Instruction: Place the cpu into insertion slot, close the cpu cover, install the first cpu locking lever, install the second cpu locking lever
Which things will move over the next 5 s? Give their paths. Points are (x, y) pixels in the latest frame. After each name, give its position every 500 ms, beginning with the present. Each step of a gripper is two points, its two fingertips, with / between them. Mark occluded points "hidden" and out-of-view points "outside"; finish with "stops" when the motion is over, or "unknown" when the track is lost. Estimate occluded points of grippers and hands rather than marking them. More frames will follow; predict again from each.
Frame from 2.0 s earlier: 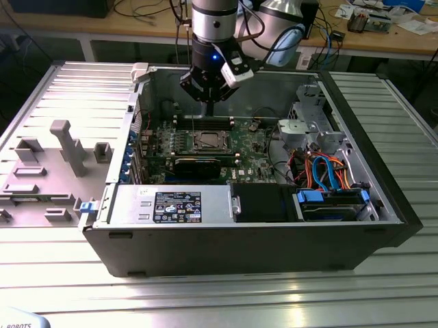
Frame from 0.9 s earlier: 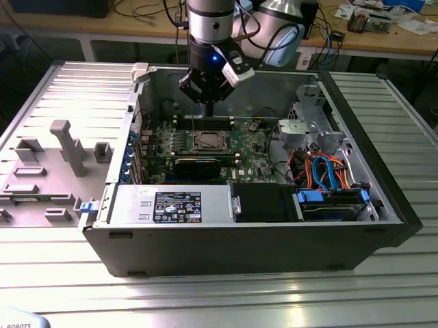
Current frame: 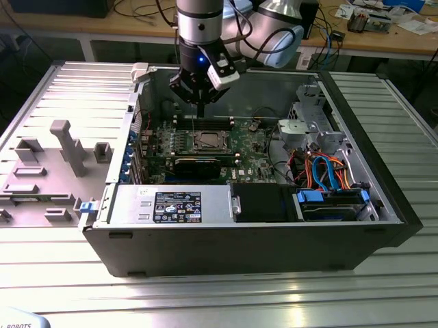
gripper: (205, 115)/(205, 115) (199, 115)/(199, 115) (193, 115)/(193, 115) (191, 115)/(190, 115) (188, 115)/(188, 115) (184, 115)/(184, 115) stops

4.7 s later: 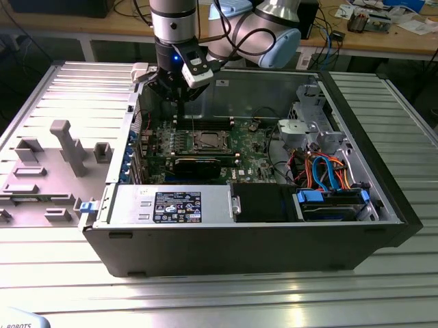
metal cpu locking lever: (193, 118) (193, 118) (193, 118) (193, 118) (194, 118) (194, 118) (196, 119) (201, 121) (205, 123) stops
gripper: (182, 113)/(181, 113) (182, 113)/(181, 113) (182, 113)/(181, 113) (183, 113)/(183, 113) (185, 112)/(185, 112) (189, 112)/(189, 112) (192, 112)/(192, 112) stops

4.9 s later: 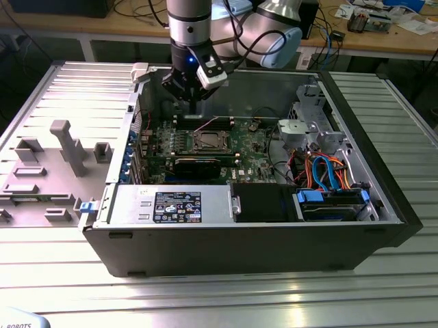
gripper: (193, 112)/(193, 112) (195, 112)/(194, 112) (200, 115)/(200, 115) (201, 115)/(200, 115) (201, 115)/(201, 115) (201, 115)/(201, 115) (203, 116)/(203, 116) (207, 118)/(207, 118) (207, 119)/(207, 119) (209, 120)/(209, 120) (210, 121)/(210, 121)

